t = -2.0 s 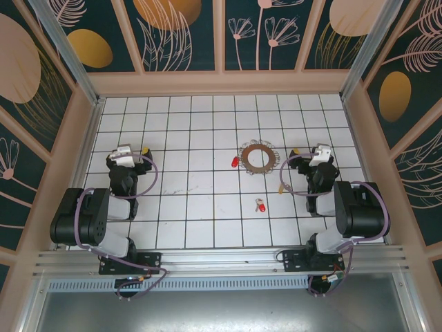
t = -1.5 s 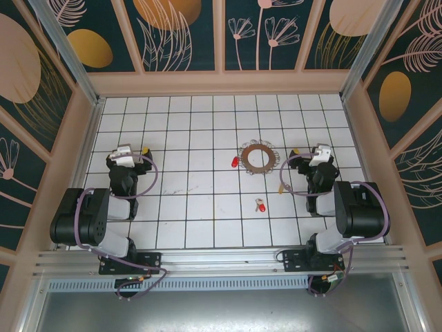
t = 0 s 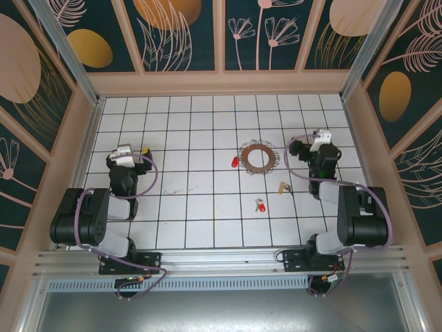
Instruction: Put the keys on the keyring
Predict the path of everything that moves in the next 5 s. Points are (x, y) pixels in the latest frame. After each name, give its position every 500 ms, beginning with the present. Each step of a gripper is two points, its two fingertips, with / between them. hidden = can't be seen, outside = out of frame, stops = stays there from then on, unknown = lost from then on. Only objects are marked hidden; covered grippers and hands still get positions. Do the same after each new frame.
metal ring disc with keyrings: (258, 158) (256, 158) (254, 158) (245, 159) (238, 160) (238, 160) (238, 160) (234, 160) stops
robot's left gripper: (119, 151)/(144, 148) (112, 133)/(135, 125) (159, 141)/(174, 136) (192, 143)/(204, 140) (210, 152)/(222, 150) (214, 158)/(225, 156) (216, 159)/(226, 156) (216, 159)/(226, 157) (216, 159)/(226, 156) (215, 158)/(225, 156) (204, 154)/(220, 150)
robot's right gripper: (296, 138)/(318, 140) (284, 140)/(295, 146) (269, 151)/(278, 156) (251, 163)/(259, 165) (258, 157)/(265, 161) (253, 152)/(260, 155) (247, 148)/(253, 151) (244, 151)/(249, 152) (242, 150)/(248, 151) (248, 153)/(248, 153) (251, 148)/(251, 148)

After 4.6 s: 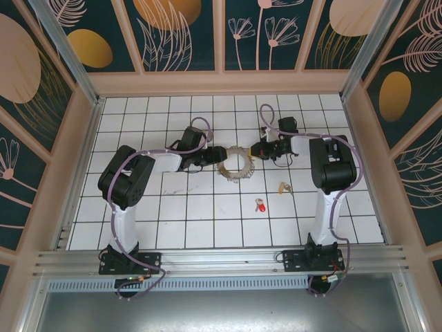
metal ring disc with keyrings: (235, 163) (234, 162) (234, 160) (232, 159) (230, 158) (230, 156) (231, 154) (229, 131) (229, 123) stops
robot's left gripper: (215, 158)/(225, 155) (202, 149)/(219, 145) (205, 133)/(222, 133) (216, 133)/(230, 138) (221, 142)/(229, 146) (224, 144)/(228, 146) (224, 142)/(227, 143) (216, 118)/(220, 119) (214, 119)/(216, 120) (210, 115)/(212, 117) (210, 114)/(212, 116)
robot's right gripper: (249, 153)/(249, 154) (252, 145)/(252, 145) (252, 141)/(252, 141) (243, 143)/(243, 143) (241, 140)/(241, 140) (242, 141)/(242, 141) (242, 135)/(244, 134) (279, 106)/(288, 103) (254, 152)/(256, 148) (240, 162)/(242, 160) (232, 161)/(233, 160)

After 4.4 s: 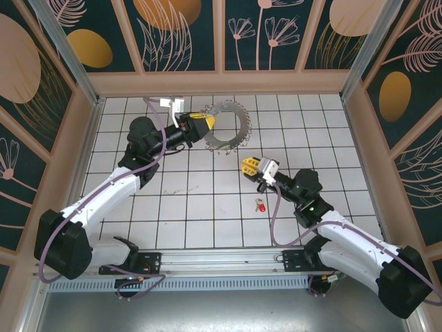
metal ring disc with keyrings: (227, 126) (227, 125) (227, 125) (228, 124) (228, 120) (227, 119) (226, 117) (225, 116) (224, 115) (223, 113) (220, 114)
robot's left gripper: (211, 116)/(213, 118) (210, 115)/(212, 117) (211, 115)/(213, 117) (212, 115)/(214, 117) (212, 111)/(214, 112) (211, 111)/(213, 112) (209, 110)/(211, 111) (208, 110)/(210, 111) (208, 109)/(209, 110) stops
robot's right gripper: (241, 163)/(243, 161) (232, 163)/(232, 161) (235, 156)/(236, 154) (232, 158)/(235, 155) (223, 158)/(225, 153) (221, 152)/(224, 148) (221, 149)/(224, 145) (221, 148)/(224, 144) (221, 145)/(224, 141) (220, 141)/(222, 138) (222, 138)/(222, 137)

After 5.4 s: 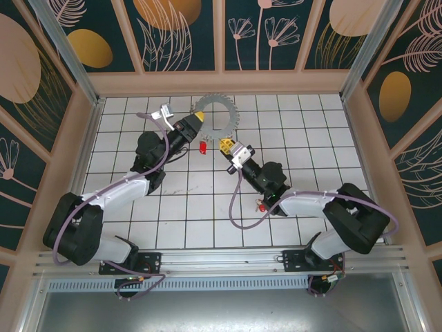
metal ring disc with keyrings: (215, 117) (218, 129) (220, 149) (220, 165) (220, 181) (225, 183) (230, 181) stops
robot's left gripper: (200, 114)/(202, 113) (204, 132)/(205, 129) (201, 156)/(205, 146) (188, 155)/(197, 148) (209, 147)/(215, 150) (221, 159)/(223, 166) (227, 163)/(228, 171) (230, 167)/(231, 172) (231, 169)/(231, 170) stops
robot's right gripper: (222, 140)/(222, 140) (226, 145)/(227, 145) (233, 141)/(234, 141) (231, 159)/(231, 158) (229, 179)/(229, 179) (233, 173)/(233, 173) (234, 172)/(234, 171) (233, 170)/(233, 170) stops

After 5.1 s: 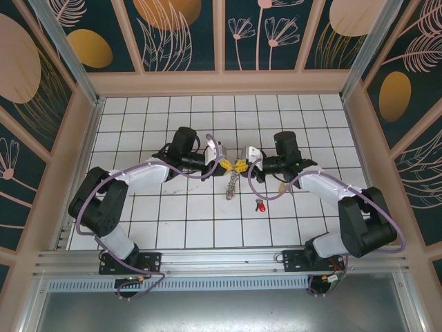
robot's right gripper: (235, 169)/(235, 167) (235, 168)/(235, 168) (235, 168)/(235, 168) (236, 168)/(236, 168) (235, 167)/(235, 167) (235, 167)/(235, 166) (249, 159)/(252, 154) (261, 172)/(265, 172) (253, 195)/(258, 196) (254, 197)/(259, 198) (256, 198)/(260, 199)

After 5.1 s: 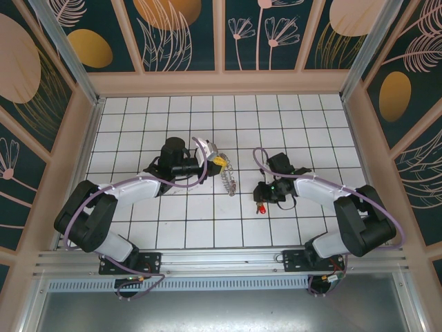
metal ring disc with keyrings: (227, 174) (228, 175) (228, 175) (228, 175) (229, 174) (229, 173) (229, 174) (230, 177) (232, 182) stops
key with red tag: (261, 207) (261, 206) (261, 204) (261, 203) (262, 203) (262, 202) (259, 196) (247, 179) (248, 179) (243, 177) (239, 176)
robot's left gripper: (226, 164)/(226, 164) (226, 164)/(226, 165) (227, 164)/(227, 164) (228, 164)/(228, 165) (228, 164)/(228, 164) (228, 163)/(228, 164) (228, 163)/(228, 163) (229, 167)/(229, 167) (230, 172)/(230, 172) stops
robot's right gripper: (256, 198)/(260, 199) (258, 198)/(260, 198) (261, 193)/(262, 193) (260, 192)/(263, 193) (261, 194)/(264, 194) (262, 194)/(264, 194) (259, 183)/(259, 183) (250, 178)/(250, 178) (249, 173)/(250, 173) (242, 175)/(242, 174) (237, 170)/(238, 170)

